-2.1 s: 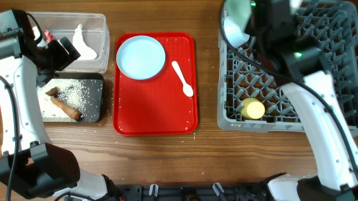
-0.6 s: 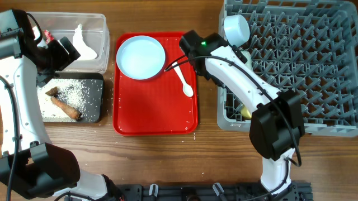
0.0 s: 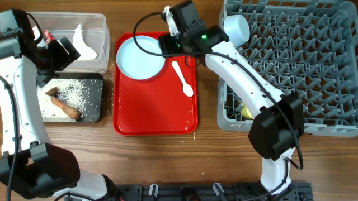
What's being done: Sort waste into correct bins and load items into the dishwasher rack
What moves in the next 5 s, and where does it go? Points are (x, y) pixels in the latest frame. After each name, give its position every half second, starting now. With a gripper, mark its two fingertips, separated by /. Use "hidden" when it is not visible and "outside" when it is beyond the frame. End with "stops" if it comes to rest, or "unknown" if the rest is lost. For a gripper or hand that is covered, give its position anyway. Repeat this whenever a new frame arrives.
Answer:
light blue plate: (141, 58) (141, 58) (175, 55) (290, 16) (284, 36) hidden (272, 45) stops
white plastic spoon: (183, 80) (183, 80) (183, 80) (183, 80) (183, 80) (183, 80) (183, 80) (183, 80) (183, 80) (187, 79) (258, 72)
robot's right gripper: (159, 44)/(175, 38) (163, 63)/(166, 63) (180, 38)/(180, 38) (318, 21)/(319, 21) (301, 31)/(301, 31) (282, 30)/(285, 30) (209, 22)/(222, 16) (183, 82)/(189, 79) (183, 80)/(189, 77) (186, 81)/(186, 81) (193, 43)/(194, 42)

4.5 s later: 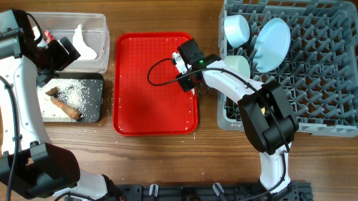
white plastic spoon: (187, 79) (258, 72) (309, 71) (284, 85) (272, 83) (276, 88) stops
robot's right gripper: (186, 81)/(186, 81) (193, 43)/(194, 42) (317, 73)/(317, 74) (285, 77)/(285, 78) (270, 78)/(270, 78) (275, 85)/(276, 87) (277, 70)/(280, 73) (250, 94)/(277, 94) (248, 96)/(279, 86) (248, 105)/(277, 99) (247, 105)/(276, 99)

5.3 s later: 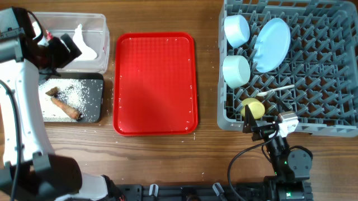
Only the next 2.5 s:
robot's left gripper: (54, 70)/(79, 52) (79, 89)/(107, 83) (86, 106)/(114, 102) stops

